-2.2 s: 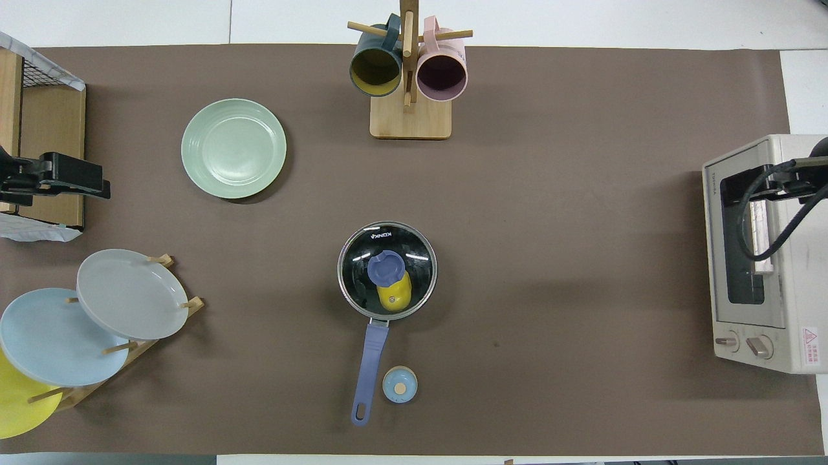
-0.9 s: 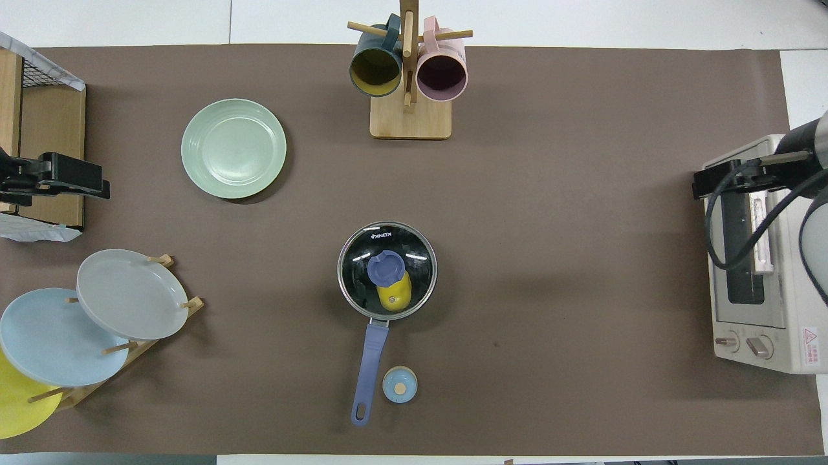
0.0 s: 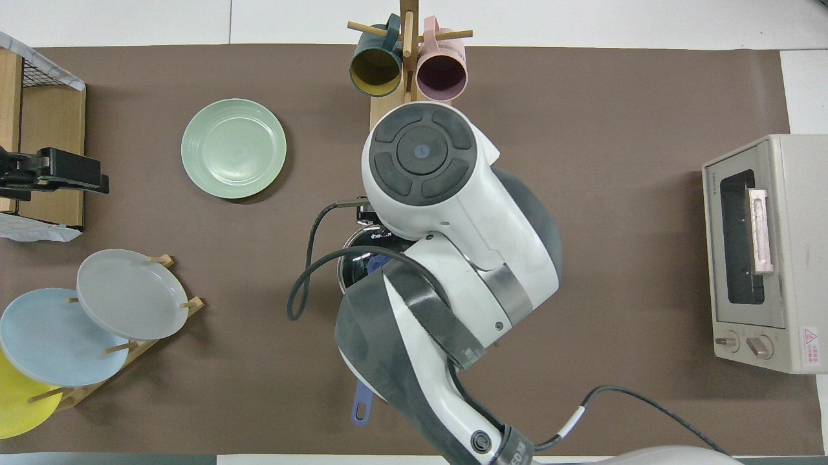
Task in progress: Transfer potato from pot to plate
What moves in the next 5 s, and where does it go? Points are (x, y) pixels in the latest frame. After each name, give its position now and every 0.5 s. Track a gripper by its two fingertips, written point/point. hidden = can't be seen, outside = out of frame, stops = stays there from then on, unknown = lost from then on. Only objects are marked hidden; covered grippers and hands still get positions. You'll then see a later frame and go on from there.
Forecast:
glass lid with blue knob: (387, 270) (387, 270) (387, 270) (387, 270) (387, 270) (387, 270) (387, 270) (388, 269) (420, 235) (486, 206) (555, 203)
robot's left gripper: (99, 183)/(27, 190) (90, 186)/(50, 190) (71, 184)/(70, 184) (93, 177)/(38, 183) (97, 174)/(25, 184) (101, 173)/(30, 184) (103, 172)/(31, 183) (89, 178)/(63, 182) (89, 178)/(66, 181) (206, 194)/(139, 205) (391, 244)/(337, 256)
robot's right gripper: (447, 216)/(385, 217) (424, 260)/(368, 262) (418, 266)/(363, 269) (404, 273)/(352, 279) (408, 263)/(357, 271) (412, 259)/(361, 268) (413, 258)/(365, 266) (405, 258)/(370, 263) (425, 228)/(388, 234) (516, 181)/(480, 190) (588, 186)/(554, 195)

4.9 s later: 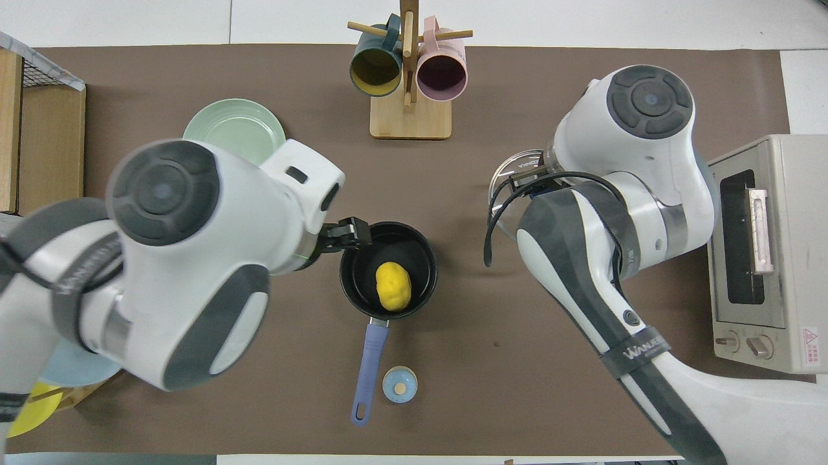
glass lid with blue knob: (538, 198) (586, 216) (597, 230) (605, 240) stops
yellow potato: (393, 285) (393, 285) (393, 285) (393, 285) (391, 283) (337, 249) (206, 169) (204, 156) (230, 157) stops
robot's left gripper: (361, 240)/(303, 253) (399, 246)/(351, 256) (408, 267)/(360, 275) (416, 278)/(370, 286) (407, 278)/(378, 283) (371, 236)/(338, 245) (213, 149)/(179, 156) (235, 145)/(207, 150) (244, 153)/(217, 157) (227, 138)/(181, 142) (126, 151)/(63, 159)
robot's right gripper: (562, 180)/(527, 190) (614, 201)/(582, 208) (623, 220)/(591, 227) (632, 223)/(593, 232) (674, 185)/(619, 198) (767, 197)/(698, 205) (782, 196)/(711, 205) (786, 197)/(714, 205) (786, 199)/(714, 205) stops

